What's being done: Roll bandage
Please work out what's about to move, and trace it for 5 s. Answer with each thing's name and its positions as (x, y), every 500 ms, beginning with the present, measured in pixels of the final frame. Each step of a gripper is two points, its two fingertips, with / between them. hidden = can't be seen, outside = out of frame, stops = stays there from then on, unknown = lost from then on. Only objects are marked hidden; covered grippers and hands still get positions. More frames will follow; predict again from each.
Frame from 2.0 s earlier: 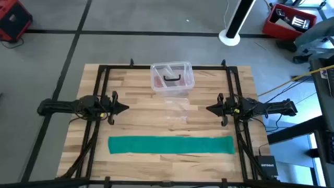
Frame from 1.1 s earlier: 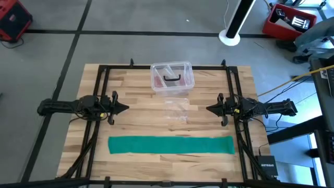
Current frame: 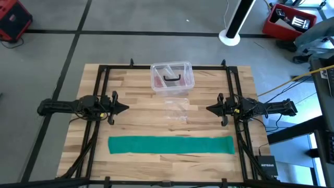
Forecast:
robot's left gripper: (130, 108)/(130, 108) (130, 108)/(130, 108) (130, 107)/(130, 107) (129, 99)/(129, 99) (153, 123)/(153, 123) (161, 129)/(161, 129) stops
robot's right gripper: (206, 109)/(206, 108) (206, 109)/(206, 108) (206, 107)/(206, 107) (206, 102)/(206, 101) (207, 130)/(207, 130) (225, 152)/(225, 148) (233, 158)/(232, 151) (233, 151)/(233, 144) (230, 149)/(231, 143) (226, 148)/(228, 142) (225, 148)/(228, 142)

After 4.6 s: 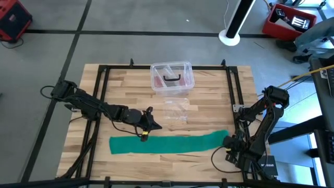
robot's left gripper: (161, 128)/(161, 128) (161, 128)/(161, 128) (161, 128)/(161, 128) (155, 136)/(155, 136) (146, 141)/(146, 141) (142, 142)/(142, 142) (143, 141)/(143, 141) (144, 141)/(144, 141) (145, 141)/(145, 141) (145, 141)/(145, 141) (157, 131)/(157, 131)
robot's right gripper: (226, 147)/(229, 141) (224, 147)/(228, 141) (227, 144)/(231, 138) (224, 144)/(225, 138) (225, 143)/(227, 137) (226, 147)/(227, 140) (224, 144)/(225, 138) (223, 140)/(225, 134) (220, 140)/(222, 134) (219, 136)/(219, 135) (216, 134)/(216, 134)

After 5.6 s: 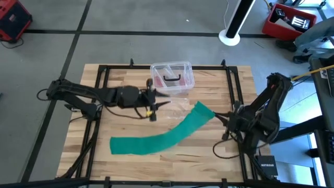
green bandage: (165, 137) (162, 138) (161, 139) stops
robot's left gripper: (169, 97)/(170, 102) (164, 90)/(165, 97) (164, 101)/(164, 106) (166, 105)/(166, 110) (167, 106)/(167, 111) (166, 104)/(166, 109) (167, 106)/(166, 111) (166, 106)/(165, 112) (164, 104)/(164, 110) (162, 103)/(161, 109) (163, 108)/(162, 113)
robot's right gripper: (213, 113)/(213, 113) (192, 104)/(192, 104) (185, 111)/(185, 111) stops

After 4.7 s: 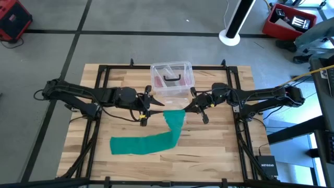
robot's left gripper: (164, 106)/(163, 111) (163, 108)/(162, 114) (164, 108)/(163, 113) (164, 107)/(163, 113) (163, 107)/(163, 112) (164, 108)/(164, 113) (164, 106)/(163, 111) (164, 106)/(163, 112) (166, 107)/(166, 112) (165, 104)/(165, 104) (164, 93)/(164, 94)
robot's right gripper: (182, 111)/(182, 111) (183, 111)/(183, 111) (181, 112)/(181, 112) (182, 113)/(182, 113) (182, 113)/(182, 113) (181, 111)/(181, 111) (181, 112)/(181, 112) (181, 111)/(181, 111) (179, 111)/(179, 111) (183, 105)/(182, 101) (192, 110)/(192, 103)

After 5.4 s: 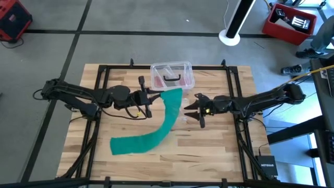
green bandage: (158, 133) (158, 132) (158, 131) (158, 128) (166, 121) (176, 113) (182, 105) (180, 111) (175, 130) (173, 138) (173, 138)
robot's left gripper: (164, 92)/(164, 92) (164, 90)/(164, 90) (164, 89)/(164, 89) (164, 88)/(164, 89) (163, 83)/(163, 84) (164, 97)/(164, 97) (168, 120)/(168, 120) (164, 133)/(164, 134) (153, 137)/(153, 137) (162, 135)/(162, 136) (165, 124)/(165, 125)
robot's right gripper: (184, 114)/(184, 109) (178, 119)/(179, 112) (170, 117)/(172, 110) (169, 114)/(169, 113) (178, 119)/(178, 119) (187, 105)/(187, 105) (184, 70)/(184, 70) (186, 77)/(187, 73) (194, 100)/(196, 91) (203, 115)/(200, 104) (201, 128)/(199, 117)

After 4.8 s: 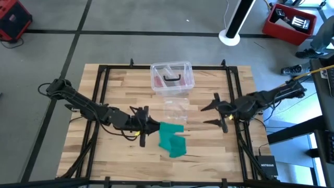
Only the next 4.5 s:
green bandage: (172, 138) (173, 138) (174, 136) (175, 133) (176, 130) (176, 128) (176, 128) (176, 127) (175, 126) (173, 124)
robot's left gripper: (165, 126)/(165, 126) (166, 124)/(166, 125) (166, 122)/(166, 122) (166, 118)/(166, 118) (167, 116)/(167, 116) (167, 114)/(167, 114) (167, 114)/(167, 114) (167, 112)/(167, 113) (162, 112)/(162, 113) (162, 114)/(162, 114)
robot's right gripper: (203, 122)/(201, 111) (197, 129)/(196, 119) (196, 132)/(195, 121) (194, 131)/(193, 122) (181, 133)/(181, 121) (172, 124)/(175, 112) (172, 124)/(175, 113) (171, 126)/(173, 114) (173, 119)/(176, 109) (176, 118)/(177, 112)

